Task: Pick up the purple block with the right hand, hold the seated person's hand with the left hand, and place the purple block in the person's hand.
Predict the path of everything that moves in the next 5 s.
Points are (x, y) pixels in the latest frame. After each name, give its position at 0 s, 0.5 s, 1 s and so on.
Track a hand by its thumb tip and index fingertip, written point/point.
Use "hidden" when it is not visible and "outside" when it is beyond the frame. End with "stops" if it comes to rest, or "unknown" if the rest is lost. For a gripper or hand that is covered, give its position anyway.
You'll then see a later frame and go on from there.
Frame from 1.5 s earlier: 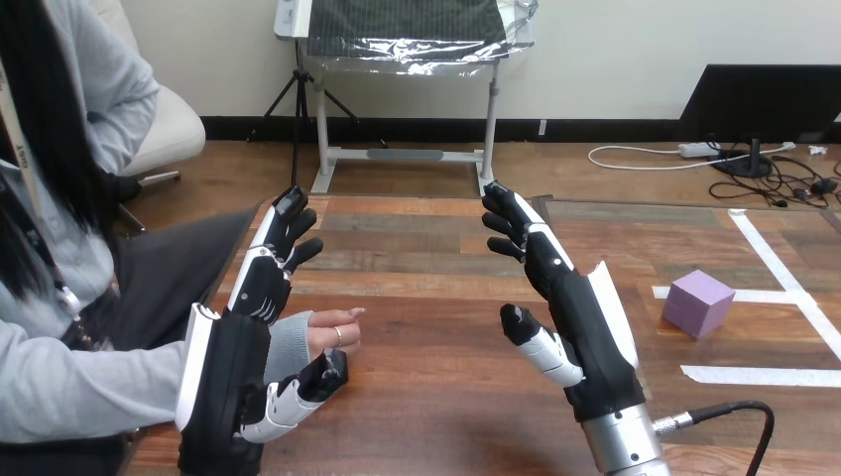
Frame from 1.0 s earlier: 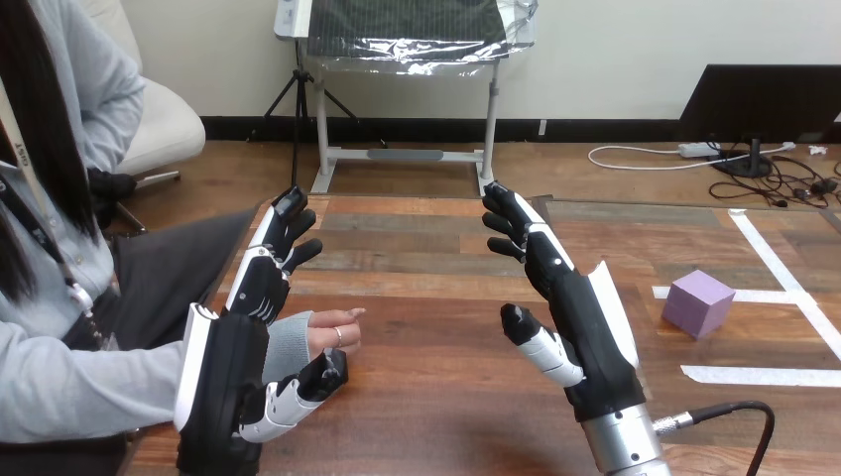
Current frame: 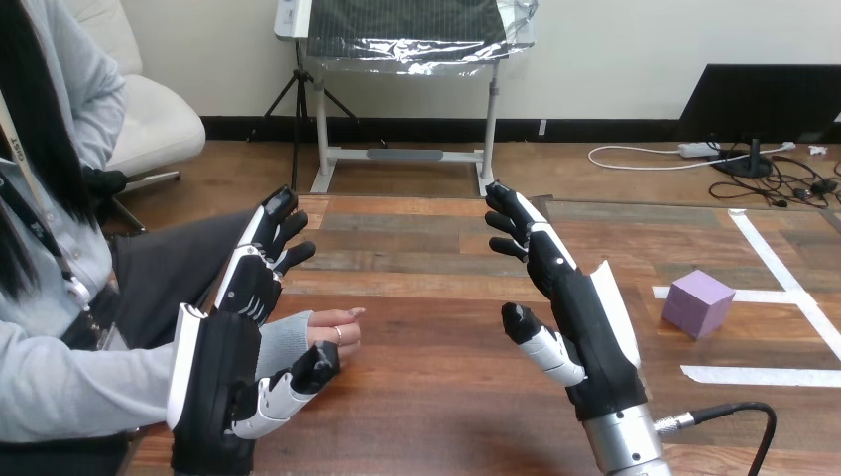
right robot hand: (507, 308)/(489, 187) (520, 292)/(511, 171) (533, 276)/(534, 155) (550, 247)/(559, 126) (569, 209)/(586, 90) (587, 171)/(612, 53) (592, 174)/(630, 74) (598, 176)/(648, 91) (604, 180)/(660, 104) (603, 197)/(668, 125) (605, 219)/(666, 153)

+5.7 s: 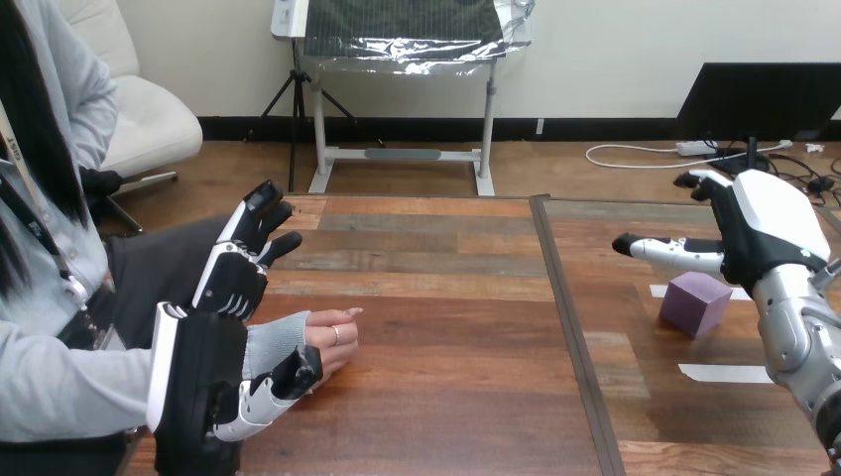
purple block: (698, 304) (698, 304) (698, 304) (698, 304) (697, 303) (692, 301) (692, 301) (692, 301) (679, 304) (662, 307) (647, 310)
left robot hand: (309, 350)/(271, 183) (305, 352)/(269, 180) (293, 357)/(257, 178) (280, 366)/(245, 178) (284, 373)/(248, 182) (288, 380)/(250, 177) (292, 385)/(254, 176) stops
right robot hand: (615, 243)/(675, 180) (620, 252)/(678, 193) (622, 264)/(681, 205) (623, 285)/(683, 230) (624, 304)/(682, 251) (618, 308)/(678, 257) (616, 305)/(678, 258) (616, 305)/(678, 258) (611, 301)/(671, 254) (605, 297)/(661, 248) (598, 297)/(650, 245)

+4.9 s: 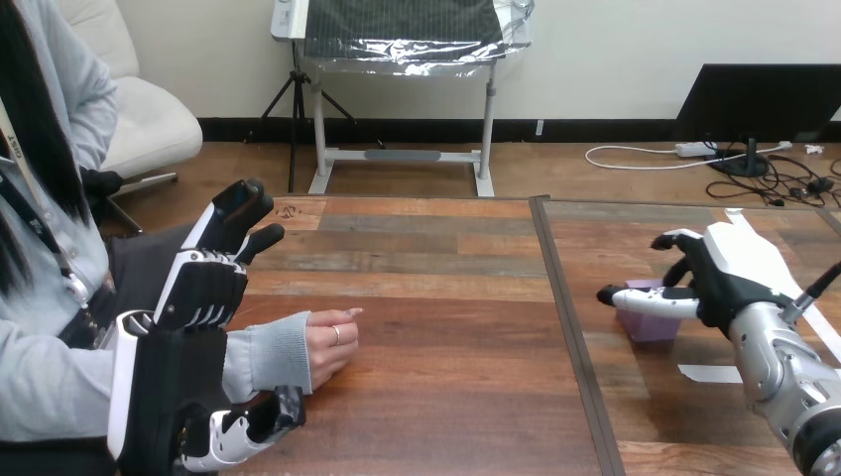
purple block: (648, 310) (641, 310) (640, 310) (633, 313) (627, 317) (622, 325) (619, 331) stops
left robot hand: (292, 389)/(255, 183) (289, 388)/(251, 181) (285, 384)/(248, 180) (285, 380)/(250, 180) (279, 375)/(246, 178) (278, 368)/(246, 170) (279, 363)/(248, 163) (284, 364)/(250, 164) stops
right robot hand: (599, 295)/(653, 243) (591, 306)/(637, 252) (594, 317)/(635, 260) (593, 326)/(628, 266) (589, 336)/(622, 271) (589, 344)/(618, 275) (590, 349)/(615, 278) (589, 347)/(613, 272) (590, 334)/(615, 255) (591, 316)/(620, 231) (586, 300)/(614, 209)

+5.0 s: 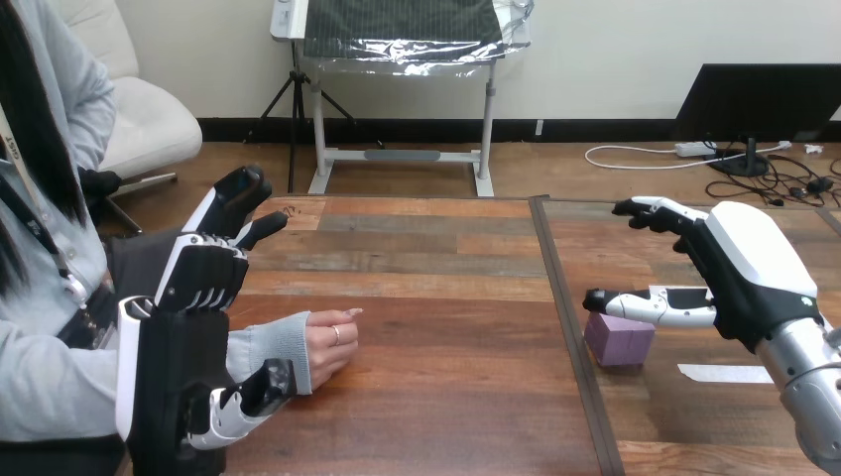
purple block: (619, 331) (619, 331) (619, 331) (619, 331) (619, 331) (619, 331) (619, 331) (619, 331) (619, 333) (621, 346) (632, 362)
right robot hand: (586, 300)/(614, 209) (589, 287)/(618, 200) (586, 275)/(616, 192) (559, 287)/(590, 204) (543, 310)/(574, 234) (545, 340)/(580, 272) (547, 351)/(585, 287) (537, 352)/(575, 291) (545, 331)/(582, 289) (566, 297)/(595, 292) (580, 279)/(604, 288)

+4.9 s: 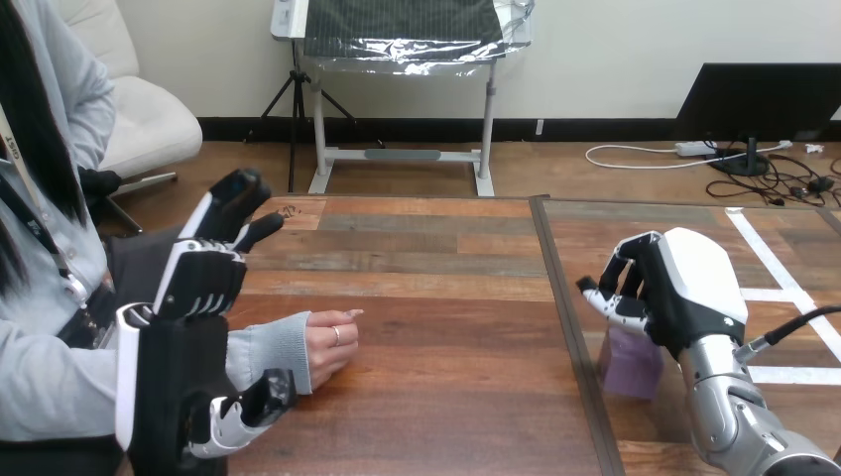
right robot hand: (581, 283)/(605, 291) (578, 264)/(602, 277) (581, 254)/(606, 273) (580, 255)/(604, 273) (567, 265)/(593, 265) (546, 275)/(575, 238) (531, 290)/(560, 220) (538, 317)/(562, 236) (548, 342)/(566, 254) (562, 363)/(576, 268) (576, 380)/(585, 281)

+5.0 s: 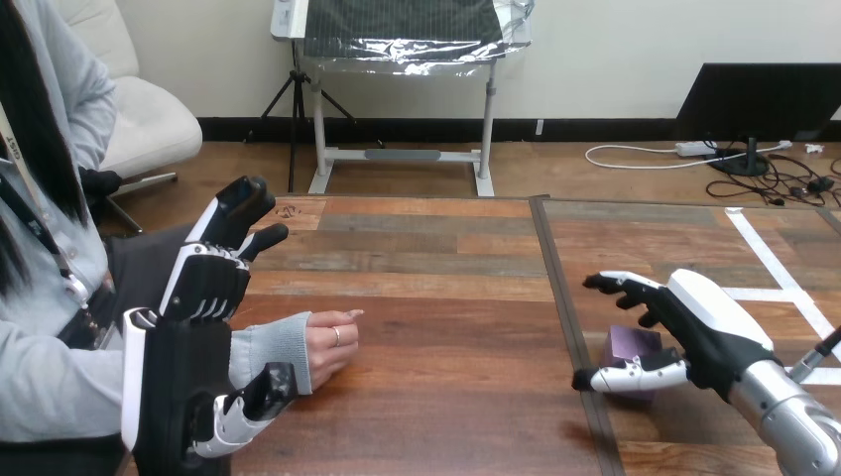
purple block: (632, 362) (631, 360) (631, 360) (631, 360) (633, 356) (637, 348) (642, 343) (644, 340) (645, 335) (645, 328) (645, 322)
left robot hand: (280, 366)/(256, 179) (277, 366)/(252, 178) (271, 362)/(250, 175) (269, 360)/(246, 169) (266, 360)/(243, 168) (262, 363)/(240, 169) (262, 367)/(240, 170) (269, 367)/(245, 171) (291, 364)/(258, 179) (327, 361)/(284, 194) (340, 358)/(296, 200)
right robot hand: (576, 380)/(585, 281) (590, 385)/(602, 292) (603, 388)/(611, 296) (616, 395)/(631, 317) (625, 394)/(644, 324) (630, 386)/(653, 319) (634, 381)/(659, 317) (636, 378)/(664, 316) (636, 372)/(667, 311) (633, 363)/(670, 304) (631, 359)/(670, 301)
person's hand: (361, 312)/(356, 327) (361, 312)/(356, 327) (361, 312)/(356, 327) (361, 312)/(356, 327) (361, 312)/(356, 328) (361, 312)/(356, 328) (361, 312)/(356, 329) (362, 315)/(356, 332) (364, 322)/(357, 339) (366, 329)/(358, 344) (368, 330)/(360, 345)

